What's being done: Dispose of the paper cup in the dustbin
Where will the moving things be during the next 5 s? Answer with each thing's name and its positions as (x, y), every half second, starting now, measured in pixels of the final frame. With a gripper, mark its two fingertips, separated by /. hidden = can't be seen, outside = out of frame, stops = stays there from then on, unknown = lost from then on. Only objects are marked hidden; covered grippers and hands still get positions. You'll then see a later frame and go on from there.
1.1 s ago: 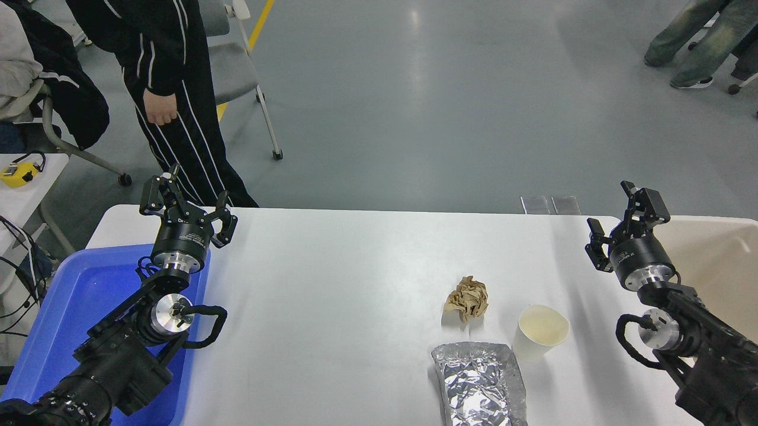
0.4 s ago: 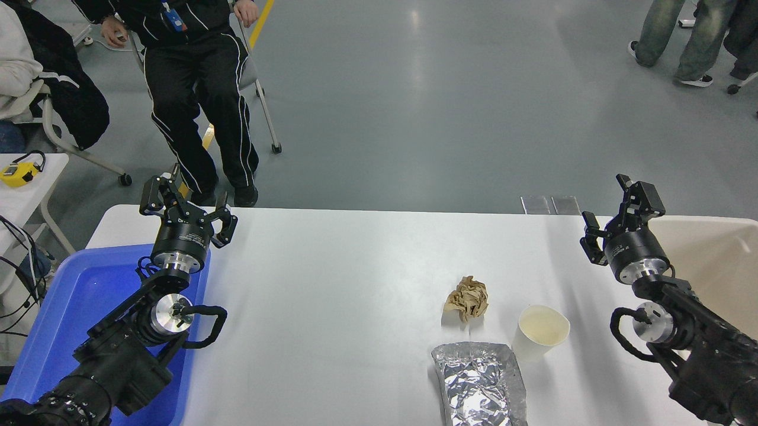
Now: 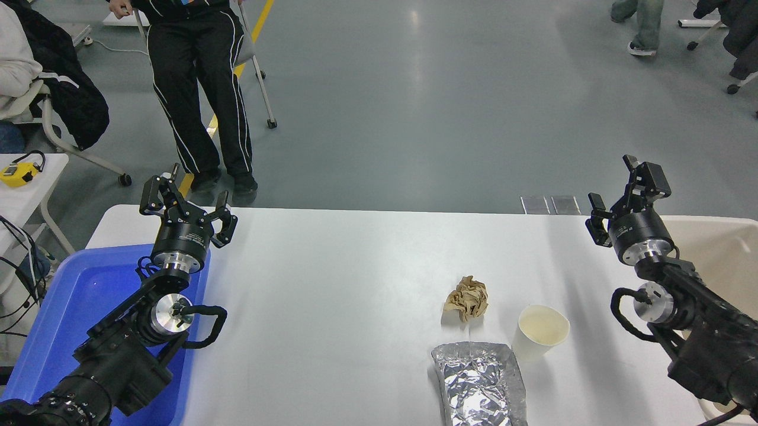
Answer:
white paper cup: (540, 331) (540, 331) (540, 331) (540, 331) (540, 331) (540, 331) (542, 330) (546, 313) (558, 248) (694, 173) hidden
right gripper: (592, 195)/(628, 156) (631, 150)/(655, 103) (563, 142)/(568, 137) (530, 278)/(539, 285) (541, 319)/(547, 325) (543, 319)/(548, 326) (543, 326)/(549, 333) (554, 312)/(564, 321) (564, 249)/(576, 257) (696, 174)/(705, 185) outside

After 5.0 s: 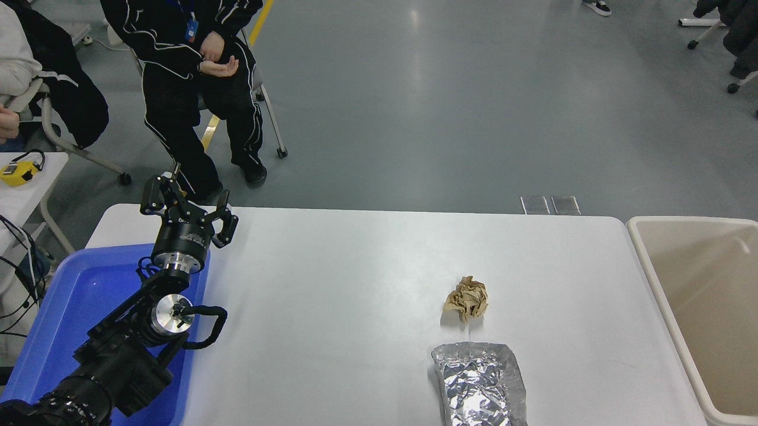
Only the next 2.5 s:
white paper cup: hidden (751, 303) (718, 355) hidden hidden hidden
right gripper: outside (741, 303)/(756, 296) (723, 313)/(757, 324) (736, 238)/(757, 234) outside (663, 78)/(709, 22)

